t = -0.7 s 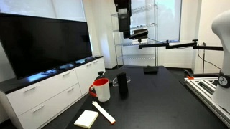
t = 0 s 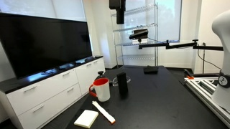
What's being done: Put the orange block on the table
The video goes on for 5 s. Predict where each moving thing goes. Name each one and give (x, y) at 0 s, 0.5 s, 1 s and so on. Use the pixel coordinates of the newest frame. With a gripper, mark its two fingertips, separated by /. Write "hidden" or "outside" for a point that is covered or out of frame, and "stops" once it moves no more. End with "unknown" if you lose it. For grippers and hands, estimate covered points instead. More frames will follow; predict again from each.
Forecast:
black robot gripper: (120, 24)/(121, 23) (107, 48)/(113, 44) (94, 72)/(105, 66) (94, 85)/(104, 75) (94, 101)/(102, 87) (97, 108)/(104, 91) (101, 118)/(106, 101) (106, 128)/(108, 113) (103, 128)/(106, 123) (103, 128)/(105, 128) (104, 128)/(105, 128)

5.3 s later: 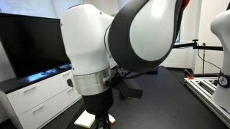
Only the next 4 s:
orange block: hidden hidden hidden (103, 128) (111, 121) (123, 109) (134, 97) (139, 99) (139, 99)
black robot gripper: (105, 128)/(106, 128) (105, 128)/(106, 128) (105, 128)/(106, 128) (108, 128)/(108, 127) (116, 121)/(116, 118) (127, 108)/(127, 106) (138, 96)/(139, 93) (139, 96)/(140, 89) (127, 84)/(132, 75)

